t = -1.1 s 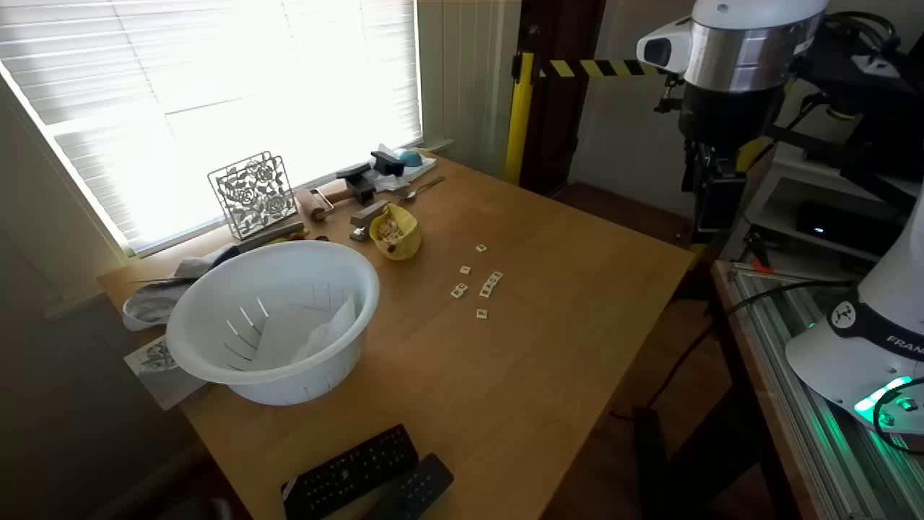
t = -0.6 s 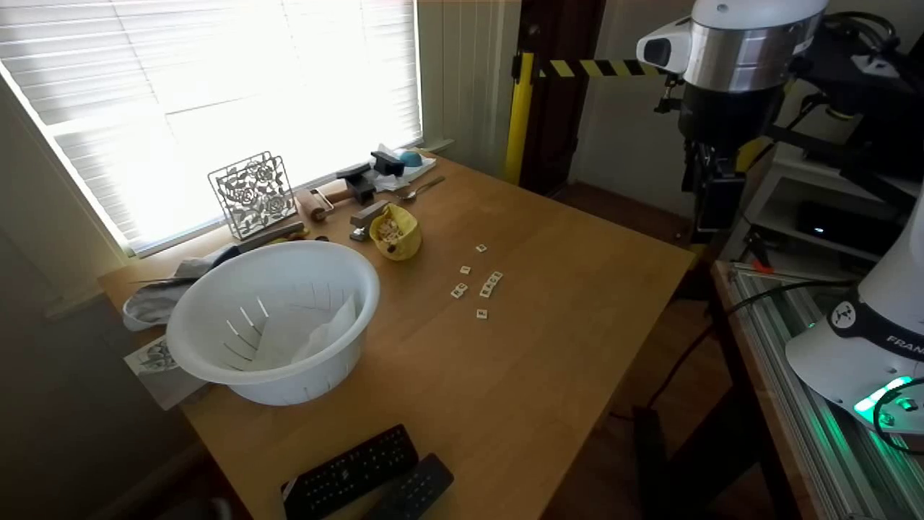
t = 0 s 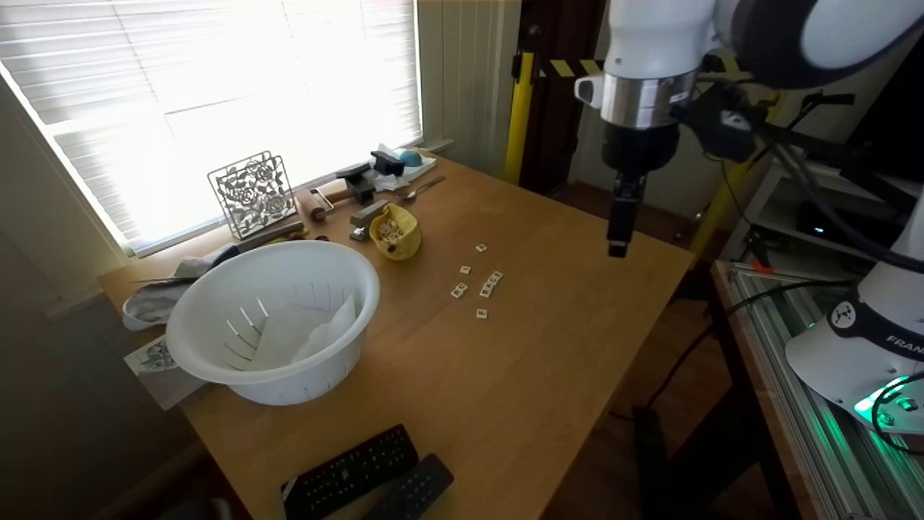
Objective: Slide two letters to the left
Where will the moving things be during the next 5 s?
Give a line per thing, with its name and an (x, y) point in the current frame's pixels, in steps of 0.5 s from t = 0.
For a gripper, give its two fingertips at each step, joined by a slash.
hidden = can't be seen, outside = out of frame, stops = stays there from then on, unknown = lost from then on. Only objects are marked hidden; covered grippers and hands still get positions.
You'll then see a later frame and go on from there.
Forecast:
gripper: (624, 214)/(615, 250) (564, 241)/(549, 272) (530, 262)/(513, 291) (500, 289)/(490, 306) (480, 298)/(480, 298) (481, 291)/(481, 291) (487, 290)/(486, 290) (488, 289)/(488, 289) (488, 293)/(488, 293) (487, 294)/(487, 295) (484, 305)/(484, 305)

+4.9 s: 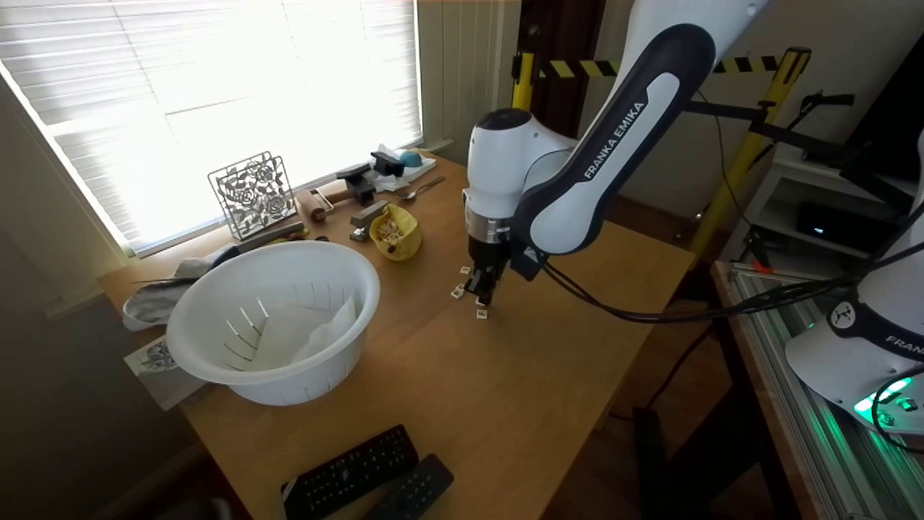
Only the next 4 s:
cream letter tile: (482, 302) (481, 314) (481, 324) stops
cream letter tile: (482, 313) (481, 324) (479, 332) stops
gripper: (485, 301)/(485, 301) (484, 317)/(484, 318) (484, 324)/(484, 324) (485, 318)/(485, 318) (485, 294)/(485, 294) (492, 272)/(485, 278) (501, 255)/(481, 273) (508, 240)/(484, 263) (514, 233)/(490, 256)

